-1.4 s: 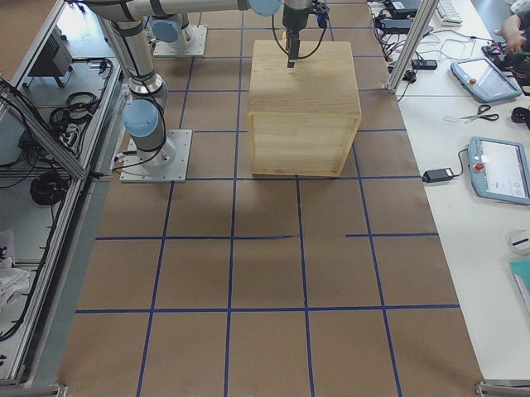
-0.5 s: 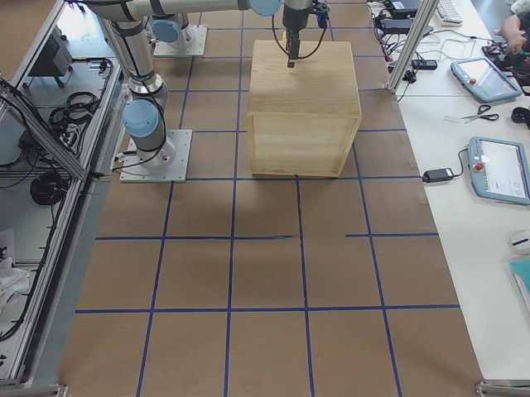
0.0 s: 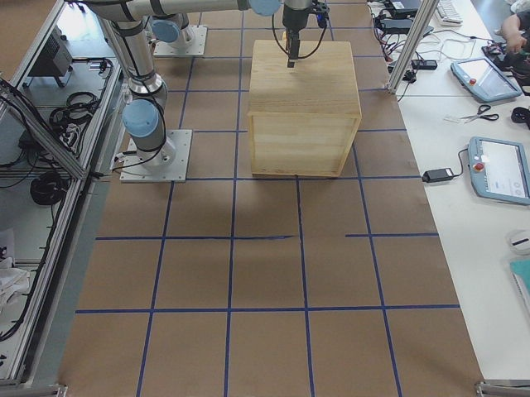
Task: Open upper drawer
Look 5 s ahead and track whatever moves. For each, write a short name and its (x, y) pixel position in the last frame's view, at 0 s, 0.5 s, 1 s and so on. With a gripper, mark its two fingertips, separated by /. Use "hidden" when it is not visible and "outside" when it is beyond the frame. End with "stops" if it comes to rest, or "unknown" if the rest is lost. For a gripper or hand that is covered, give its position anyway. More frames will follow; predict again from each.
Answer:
robot's left gripper: outside outside outside/(286, 0) (294, 18)/(299, 19) (297, 39)/(302, 39) (297, 50)/(301, 52) (295, 53)/(299, 56) (294, 55)/(297, 57) (295, 57)/(298, 60) stops

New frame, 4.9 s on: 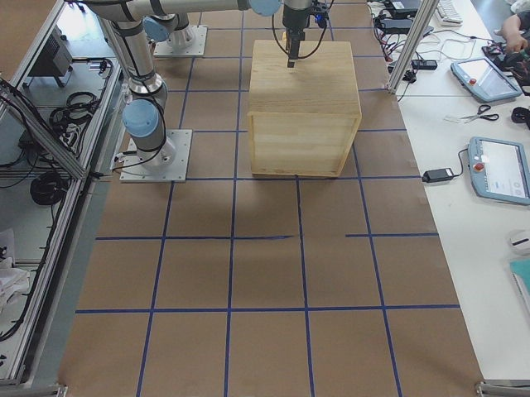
wooden upper drawer: hidden hidden hidden (302, 58) (302, 53) (302, 49) (302, 46) (302, 43) stops
robot's left gripper: (295, 59)/(297, 63) (298, 56)/(298, 61) (302, 48)/(302, 54) (302, 40)/(302, 46) (301, 37)/(302, 43) (303, 32)/(304, 38) (302, 30)/(304, 36) (301, 27)/(303, 32) (299, 24)/(301, 30) (294, 14)/(296, 21) outside

